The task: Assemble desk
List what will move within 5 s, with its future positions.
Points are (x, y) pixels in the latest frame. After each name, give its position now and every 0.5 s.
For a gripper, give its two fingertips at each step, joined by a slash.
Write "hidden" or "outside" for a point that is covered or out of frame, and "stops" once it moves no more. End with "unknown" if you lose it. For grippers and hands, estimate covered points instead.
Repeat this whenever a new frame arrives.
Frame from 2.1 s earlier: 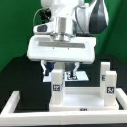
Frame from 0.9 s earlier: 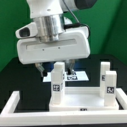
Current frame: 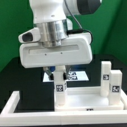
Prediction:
white desk leg: (60, 88) (65, 90) stops
white desk top with attached legs: (87, 97) (91, 99) stops
gripper: (54, 80)/(64, 79) (60, 81)/(66, 83) (63, 81)/(64, 85) (62, 80)/(77, 83) (56, 82)/(78, 81) (59, 82)/(74, 80) (62, 81)/(70, 82) (66, 79)/(69, 82) (65, 79)/(69, 84) (57, 81)/(75, 83) (54, 82)/(77, 80)

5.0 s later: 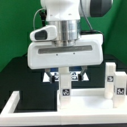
gripper: (54, 82)/(77, 80) (60, 81)/(71, 81) (60, 81)/(67, 83) (62, 80)/(64, 84) (65, 80)/(63, 83) (69, 78)/(78, 85) (61, 79)/(79, 83) (60, 82)/(81, 84) (63, 82)/(73, 83) (68, 82)/(72, 85) (71, 82)/(69, 86)

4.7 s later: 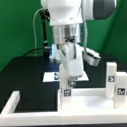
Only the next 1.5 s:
gripper: (70, 82)/(72, 85) (71, 82)/(69, 86) (73, 81)/(69, 86) (82, 58)/(78, 61)

